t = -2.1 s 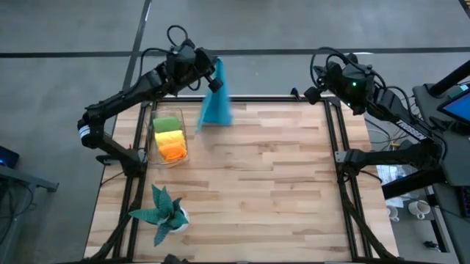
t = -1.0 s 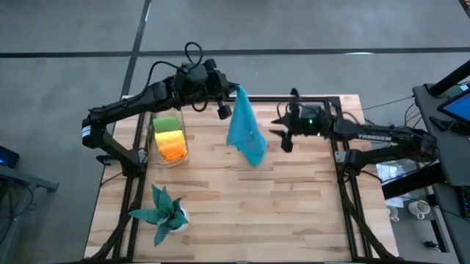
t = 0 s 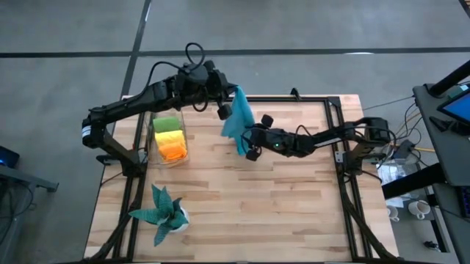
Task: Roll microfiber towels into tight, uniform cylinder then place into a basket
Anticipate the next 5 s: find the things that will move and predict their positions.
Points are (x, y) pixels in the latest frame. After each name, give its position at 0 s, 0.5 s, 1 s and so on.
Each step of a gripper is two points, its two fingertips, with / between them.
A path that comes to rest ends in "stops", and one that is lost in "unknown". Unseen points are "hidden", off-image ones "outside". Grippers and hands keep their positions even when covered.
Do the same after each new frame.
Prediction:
blue microfiber towel: (239, 122) (239, 122) (239, 121) (241, 117) (246, 109) (258, 95) (253, 85) (252, 119) (252, 143) (255, 153) (257, 151)
robot's left gripper: (237, 86)/(237, 86) (237, 86)/(237, 86) (237, 86)/(237, 86) (233, 82)/(233, 82) (223, 78)/(223, 78) (225, 69)/(225, 69) (212, 54)/(212, 54) (220, 126)/(220, 126) (216, 171)/(216, 171) (220, 185)/(220, 185) (224, 164)/(224, 164)
robot's right gripper: (242, 134)/(245, 127) (241, 136)/(243, 129) (241, 133)/(242, 130) (246, 128)/(246, 128) (281, 108)/(281, 108) (304, 75)/(304, 75) (294, 69)/(294, 69) (286, 133)/(286, 133) (287, 177)/(287, 177) (287, 195)/(287, 195) (293, 168)/(293, 168)

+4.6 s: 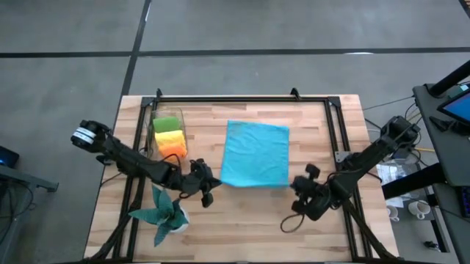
blue microfiber towel: (256, 155) (257, 150) (257, 146) (257, 144) (258, 143) (256, 141) (255, 139) (256, 139) stops
robot's left gripper: (222, 184)/(222, 184) (224, 160)/(224, 160) (226, 145)/(226, 145) (226, 133)/(226, 133) (229, 126)/(229, 126) (227, 122)/(227, 122) (224, 118)/(224, 118) (219, 115)/(219, 115) (227, 114)/(227, 114) (237, 114)/(239, 116) (237, 113)/(240, 117)
robot's right gripper: (289, 188)/(289, 188) (293, 165)/(293, 165) (293, 151)/(293, 151) (292, 141)/(292, 141) (293, 138)/(293, 138) (292, 138)/(292, 138) (291, 137)/(291, 137) (292, 132)/(292, 132) (289, 130)/(289, 130) stops

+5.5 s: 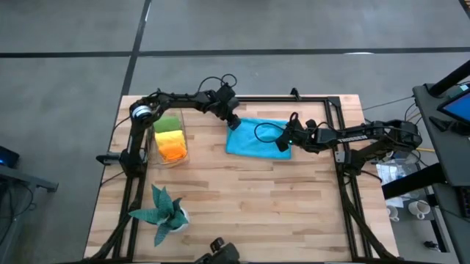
robot's left gripper: (235, 118)/(238, 122) (236, 117)/(239, 121) (236, 120)/(238, 123) (238, 119)/(239, 121) (235, 115)/(235, 115) (224, 116)/(224, 116) (231, 110)/(231, 110) (231, 109)/(231, 109) (229, 107)/(230, 108) (228, 100)/(233, 107) (229, 129)/(231, 138)
robot's right gripper: (288, 130)/(288, 130) (288, 130)/(288, 130) (288, 130)/(288, 130) (288, 130)/(288, 130) (286, 129)/(286, 128) (283, 129)/(283, 129) (289, 130)/(289, 130) (290, 128)/(290, 128) (288, 127)/(290, 126) (286, 125)/(294, 120) (276, 150)/(281, 142)

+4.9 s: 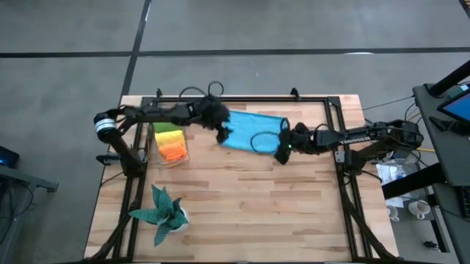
blue microfiber towel: (253, 132) (253, 132) (253, 132) (253, 133) (253, 133) (253, 134) (253, 134) (254, 135) (257, 142) (260, 151) (260, 149)
robot's left gripper: (230, 120)/(234, 128) (224, 141)/(222, 152) (223, 142)/(222, 147) (225, 140)/(223, 145) (224, 148)/(222, 153) (224, 149)/(222, 153) (223, 150)/(223, 150) (224, 151)/(224, 151) (224, 156)/(224, 156) (225, 158)/(225, 158) (232, 140)/(232, 140)
robot's right gripper: (278, 143)/(284, 136) (275, 162)/(278, 153) (276, 162)/(279, 153) (277, 163)/(281, 154) (277, 163)/(281, 154) (277, 161)/(279, 152) (278, 157)/(278, 147) (280, 159)/(280, 154) (287, 162)/(287, 162) (290, 170)/(290, 170) (292, 153)/(292, 153)

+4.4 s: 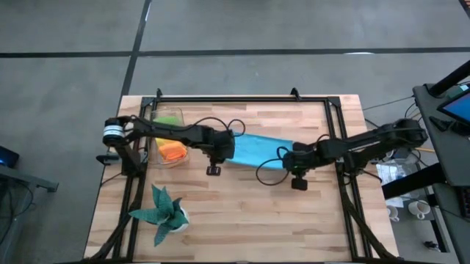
blue microfiber towel: (260, 151) (260, 149) (260, 147) (259, 144) (258, 142) stops
robot's left gripper: (224, 160)/(224, 160) (232, 142)/(232, 142) (234, 135)/(234, 135) (234, 131)/(234, 131) (233, 127)/(233, 127) (233, 125)/(233, 125) (232, 122)/(232, 123) (232, 108)/(235, 117) (236, 129)/(235, 137) (235, 131)/(235, 131) (234, 144)/(234, 144)
robot's right gripper: (289, 171)/(289, 171) (292, 155)/(292, 155) (290, 149)/(290, 149) (289, 146)/(289, 146) (287, 139)/(287, 139) (288, 140)/(288, 140) (289, 140)/(290, 138) (293, 131)/(295, 129) (282, 146)/(283, 145) (277, 147)/(277, 147) (283, 150)/(283, 150)

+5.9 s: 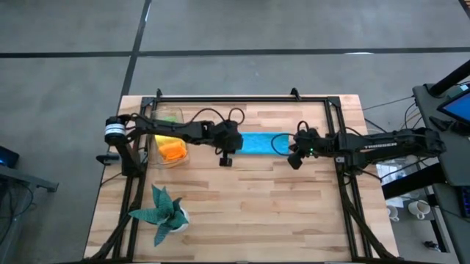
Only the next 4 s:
robot's left gripper: (241, 146)/(241, 146) (233, 151)/(232, 152) (229, 143)/(228, 152) (227, 147)/(225, 156) (227, 149)/(227, 150) (225, 150)/(225, 150) (225, 150)/(225, 150) (225, 150)/(225, 150) (226, 155)/(225, 156)
robot's right gripper: (289, 147)/(289, 147) (285, 158)/(287, 152) (284, 159)/(287, 152) (284, 159)/(287, 152) (287, 158)/(287, 149) (287, 155)/(286, 148) (285, 154)/(285, 150) (286, 156)/(286, 152) (287, 160)/(287, 159)

